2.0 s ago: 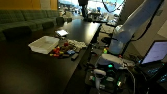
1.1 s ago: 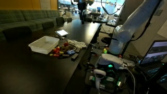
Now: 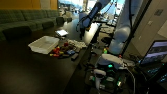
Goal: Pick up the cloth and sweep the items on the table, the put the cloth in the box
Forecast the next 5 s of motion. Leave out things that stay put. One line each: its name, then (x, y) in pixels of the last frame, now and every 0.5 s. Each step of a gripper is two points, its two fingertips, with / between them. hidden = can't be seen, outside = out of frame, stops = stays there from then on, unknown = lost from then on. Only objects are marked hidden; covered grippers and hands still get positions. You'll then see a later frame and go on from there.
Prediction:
white cloth: (77, 44) (77, 44) (77, 44) (77, 44) (77, 44) (77, 44) (77, 44) (77, 43) (79, 41) (83, 38) (84, 39)
gripper: (83, 36)/(81, 39) (81, 40)/(79, 43) (80, 42)/(79, 44) (81, 44)/(79, 46) (81, 45)/(79, 47) (81, 45)/(79, 47) (80, 47)/(79, 47) (80, 46)/(79, 46) (82, 39)/(82, 39) (86, 33)/(86, 34) (87, 33)/(86, 34)

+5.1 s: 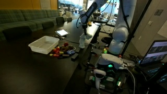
white cloth: (84, 40) (84, 44) (84, 45) (84, 46) (83, 48) (82, 50) (80, 52) (79, 54) (77, 56) (75, 60) (70, 63)
dark grey block: (75, 57) (75, 57) (75, 57) (75, 57) (75, 57) (74, 59) (74, 62) (73, 64) (73, 65) (71, 69) (66, 73)
dark grey block: (78, 50) (78, 50) (78, 50) (78, 50) (77, 52) (76, 53) (74, 56) (72, 58) (70, 59) (67, 62) (61, 65)
blue item with white cord: (71, 52) (71, 52) (71, 52) (71, 52) (71, 53) (70, 53) (68, 55) (66, 56) (66, 56) stops
gripper: (86, 35)/(86, 35) (86, 41)/(86, 42) (86, 44)/(86, 44) (85, 46)/(85, 46) (84, 49)/(84, 50) (82, 51)/(83, 52) (81, 53)/(81, 54) (79, 56)/(79, 57) (76, 57)/(76, 58) (73, 62)/(73, 63) (66, 66)/(66, 67)

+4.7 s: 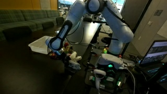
white cloth: (74, 61) (68, 64) (66, 60) (64, 55) (67, 43) (77, 33) (76, 38) (76, 42) (76, 46) (75, 48) (72, 51)
dark grey block: (70, 70) (64, 75) (63, 76) stops
dark grey block: (65, 63) (58, 66) (57, 66) stops
blue item with white cord: (65, 56) (64, 55) (64, 55) (64, 55) (64, 55) (64, 55) (64, 55) (64, 55) (64, 55) (63, 55) (58, 58)
brown plush toy: (64, 51) (65, 51) (65, 51) (65, 51) (65, 51) (65, 51) (65, 51) (65, 51) (65, 51) (65, 52) (61, 55)
yellow cup-shaped toy: hidden hidden hidden (57, 54) (57, 54) (57, 54) (57, 54) (57, 54) (57, 54) (57, 54) (53, 55)
orange disc: (53, 55) hidden hidden (53, 55) (53, 55) (53, 55) (53, 55) (53, 55) (53, 55) (53, 55) (51, 57)
orange disc: (55, 57) hidden hidden (55, 57) (55, 57) (55, 57) (55, 57) (55, 57) (55, 57) (54, 58) (51, 60)
gripper: (72, 64)/(72, 65) (63, 66)/(62, 67) (59, 63)/(58, 64) (61, 48)/(60, 49) (69, 35)/(68, 36) (78, 25)/(77, 25) (78, 31)/(77, 31) (77, 41)/(76, 41) (75, 46)/(74, 46) (73, 50)/(72, 51) (69, 53)/(68, 54)

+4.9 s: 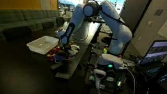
white cloth: (73, 50) (67, 55) (63, 54) (59, 53) (57, 51) (64, 42) (68, 39) (68, 41) (67, 43) (65, 45) (62, 47)
dark grey block: (57, 66) (55, 69) (52, 72) (48, 76) (45, 79) stops
blue item with white cord: (59, 58) (48, 62) (44, 63) (40, 64) (37, 65) stops
brown plush toy: (62, 54) (54, 60) (51, 63) (47, 66) (44, 69) stops
red ball: hidden (66, 44) (66, 44) (66, 44) (66, 44) hidden hidden hidden (65, 46) (61, 48) (57, 50)
red and yellow toy: (56, 50) (56, 50) hidden hidden hidden (56, 50) (56, 50) (56, 50) (55, 50) (54, 51) (52, 53)
yellow cup-shaped toy: (54, 55) (47, 57) (45, 58) (44, 59) (43, 60) stops
yellow disc: (49, 55) (46, 56) stops
orange disc: (52, 57) (45, 59) (43, 60) (41, 60) (40, 61) stops
orange disc: (52, 60) (43, 62) hidden hidden hidden hidden hidden hidden hidden hidden hidden
gripper: (69, 52)/(68, 53) (63, 58)/(62, 59) (55, 64)/(54, 66) (49, 61)/(47, 63) (54, 44)/(53, 45) (65, 31)/(63, 32) (67, 31)/(66, 31) (68, 36)/(67, 37) (68, 41)/(67, 42) (66, 44)/(64, 45) (62, 47)/(60, 47)

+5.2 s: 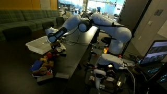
white cloth: (60, 48) (52, 55) (45, 62) (41, 60) (42, 54) (54, 42) (65, 41) (69, 43) (64, 44) (59, 44) (59, 45)
dark grey block: (45, 79) (45, 80) (49, 89) stops
blue item with white cord: (37, 65) (34, 69) (29, 79) (28, 81) stops
brown plush toy: (44, 69) (43, 71) (41, 83) stops
red ball: (55, 52) (47, 62) (42, 68) (40, 68) (40, 68) (42, 66) stops
red and yellow toy: (49, 55) (43, 63) (39, 74) (38, 75) stops
yellow cup-shaped toy: (43, 60) (36, 62) (25, 70) (20, 73) stops
yellow disc: (45, 57) (34, 59) stops
orange disc: (40, 61) (34, 61) (28, 63) stops
orange disc: hidden (32, 63) (27, 67) stops
gripper: (59, 49)/(57, 50) (50, 57)/(49, 57) (42, 64)/(40, 65) (38, 56)/(36, 57) (42, 43)/(40, 44) (54, 33)/(52, 34) (67, 31)/(65, 32) (68, 39)/(67, 39) (62, 39)/(61, 40) (55, 38)/(55, 38) (59, 44)/(59, 44)

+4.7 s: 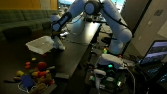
white cloth: (58, 44) (59, 46) (60, 49) (60, 49) (58, 49) (54, 51) (47, 56) (41, 61) (40, 62) (45, 59) (55, 54)
gripper: (56, 39)/(56, 39) (60, 47)/(60, 47) (64, 50)/(64, 50) (63, 50)/(63, 50) (61, 50)/(61, 50) (57, 52)/(57, 52) (50, 56)/(50, 56) (43, 62)/(43, 62) (42, 64)/(42, 64) (49, 59)/(49, 59) (60, 55)/(60, 55)

